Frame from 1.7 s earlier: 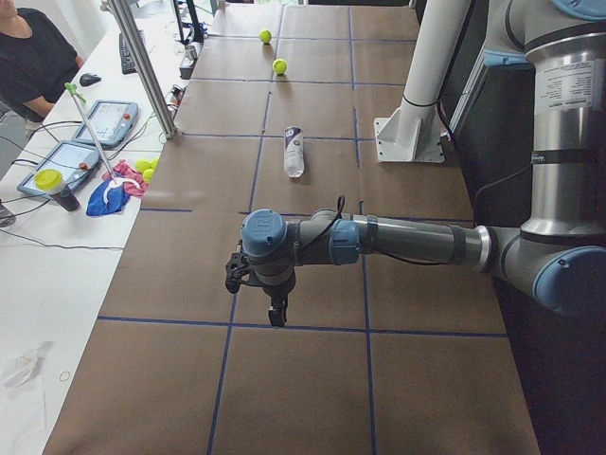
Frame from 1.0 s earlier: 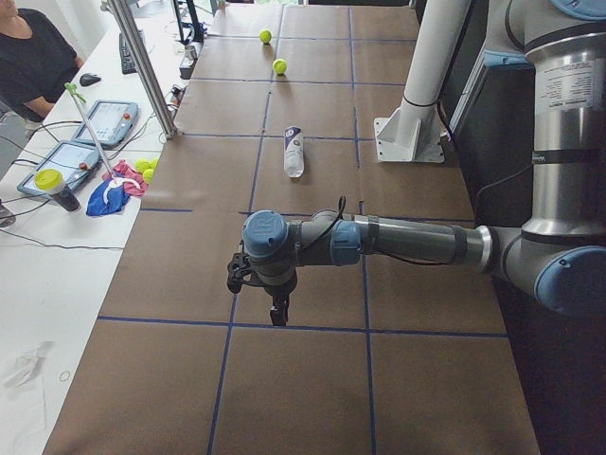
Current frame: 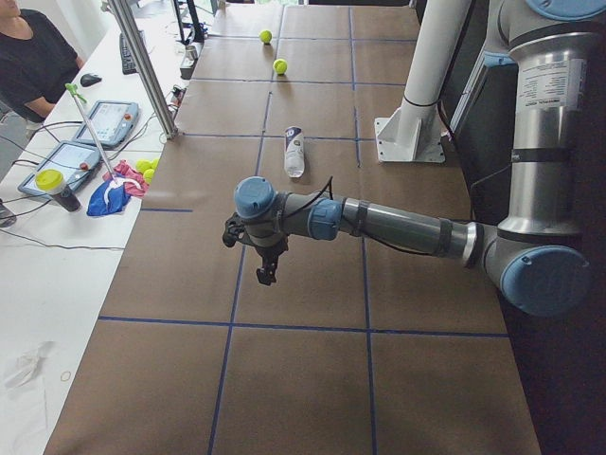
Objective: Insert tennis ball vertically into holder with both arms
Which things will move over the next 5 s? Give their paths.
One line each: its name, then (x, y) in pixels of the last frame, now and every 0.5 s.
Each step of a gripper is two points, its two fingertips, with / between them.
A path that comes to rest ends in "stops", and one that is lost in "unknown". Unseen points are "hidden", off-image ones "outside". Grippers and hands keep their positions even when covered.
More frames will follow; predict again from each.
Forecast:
robot's left gripper: (275, 288)/(285, 258) (261, 217)/(280, 196) (273, 153)/(296, 141) (288, 133)/(310, 128) (282, 127)/(304, 129) (284, 129)/(306, 133) (284, 131)/(305, 135) (286, 135)/(307, 138) (285, 137)/(305, 141) (283, 140)/(303, 143) (283, 140)/(298, 144)

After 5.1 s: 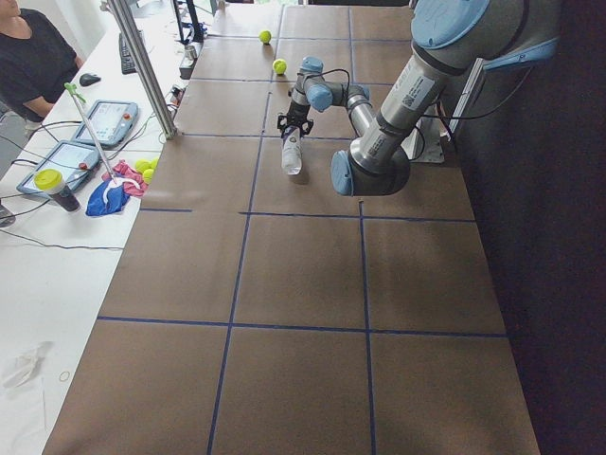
clear tennis ball can: (292, 150) (289, 133) (285, 116) (282, 99) (287, 105) (291, 111) (293, 113) stops
robot's left gripper: (283, 139)/(298, 142) (278, 111)/(293, 113) (269, 78)/(283, 76) (269, 81)/(282, 75) (274, 94)/(288, 86) (281, 101)/(295, 92) (286, 102)/(301, 93) stops
robot's right gripper: (317, 4)/outside (315, 4)/outside (308, 7)/(303, 1) (298, 16)/(292, 10) (291, 22)/(285, 16) (284, 27)/(279, 21) (277, 37)/(272, 30) (276, 45)/(272, 37) (277, 52)/(273, 44) (280, 60)/(275, 51) (284, 68)/(279, 59)

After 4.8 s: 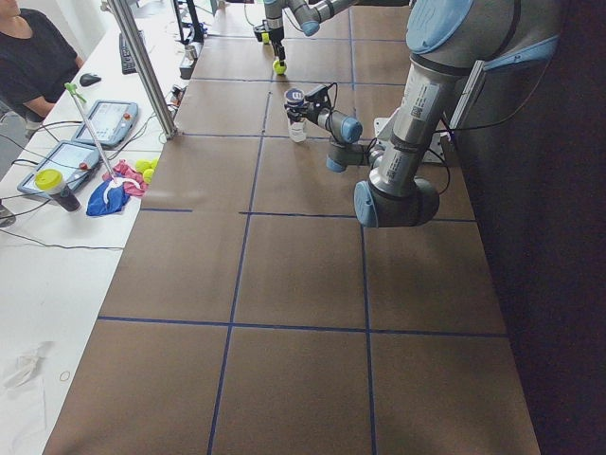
yellow tennis ball: (279, 66) (277, 64) (274, 61) (272, 58) (273, 57) (283, 67) (293, 77) (298, 95) (298, 120) (298, 133) (298, 133)
robot's right gripper: (283, 65)/(278, 56) (285, 71)/(279, 61) (282, 71)/(278, 64) (276, 63)/(273, 57) (274, 59)/(274, 56) (287, 71)/(288, 69) (298, 84)/(298, 82) (299, 86)/(299, 82) (294, 80)/(294, 76) (276, 59)/(275, 51) (262, 42)/(260, 31)

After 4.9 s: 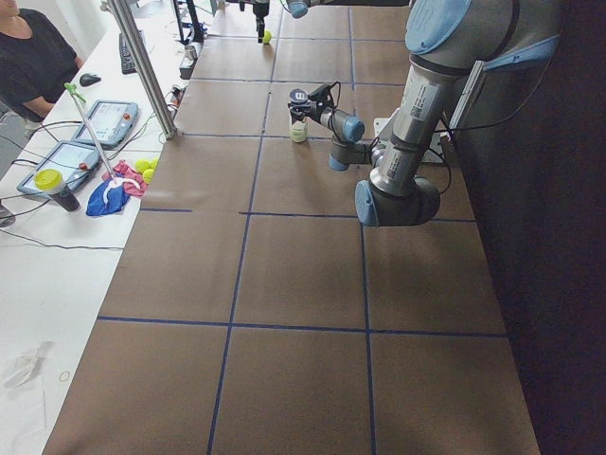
yellow tennis ball: (265, 36) (265, 36) (265, 36) (265, 36) (265, 36) (265, 36) (273, 45) (283, 55) (292, 65) (294, 76) (294, 88)
robot's right gripper: (262, 44)/(261, 34) (265, 35)/(263, 24) (267, 36)/(265, 24) (269, 40)/(265, 27) (269, 42)/(266, 29) (268, 43)/(265, 32) (263, 33)/(260, 24) (273, 36)/(272, 30) (289, 63)/(291, 61) (295, 82)/(297, 81) (292, 86)/(295, 84)

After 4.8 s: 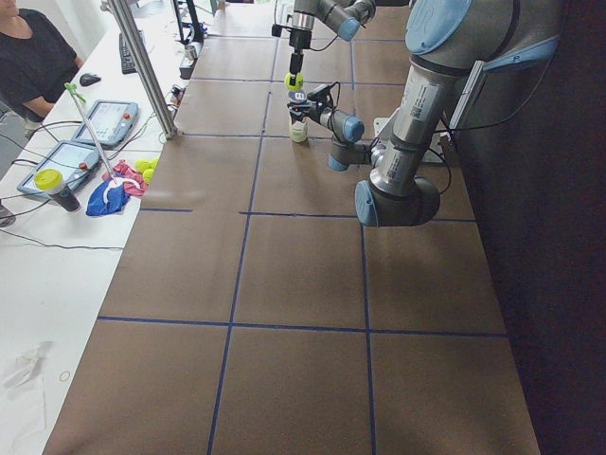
yellow tennis ball: (294, 82) (295, 95) (297, 108) (298, 121) stops
robot's left gripper: (289, 105)/(304, 95) (288, 105)/(303, 95) (288, 105)/(304, 95) (288, 96)/(306, 85) (285, 80)/(303, 68) (270, 84)/(287, 71) (247, 124)/(263, 110) (219, 181)/(235, 163) (196, 224)/(211, 202) (200, 263)/(214, 237) (217, 296)/(228, 265)
robot's right gripper: (293, 85)/(295, 84) (293, 85)/(296, 82) (293, 82)/(296, 80) (280, 64)/(284, 62) (273, 53)/(276, 50) (271, 46)/(273, 40) (273, 33)/(272, 24) (274, 21)/(273, 12) (279, 14)/(278, 5) (285, 11)/(285, 4) (290, 8)/(290, 1)

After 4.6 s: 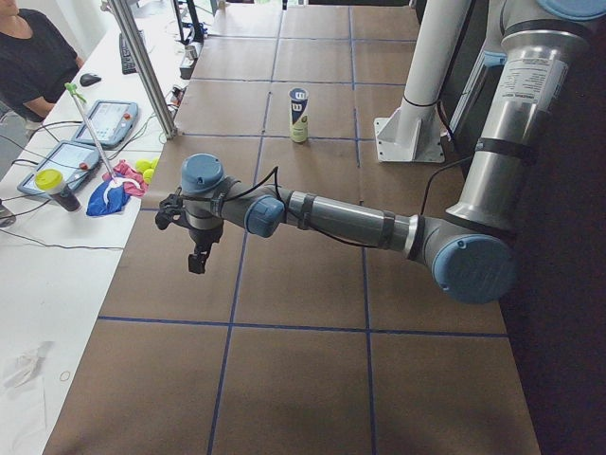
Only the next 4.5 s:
robot's left gripper: (201, 270)/(215, 243) (224, 302)/(234, 271) (268, 326)/(271, 293) (281, 327)/(284, 293) (286, 324)/(287, 290) (287, 323)/(289, 289) (286, 320)/(287, 286) (283, 323)/(287, 289) (283, 330)/(288, 296) (284, 330)/(289, 296)
robot's right gripper: (286, 10)/(286, 3) (291, 7)/(291, 1) (297, 7)/(296, 0) (304, 7)/outside (303, 6)/outside (305, 3)/outside stops

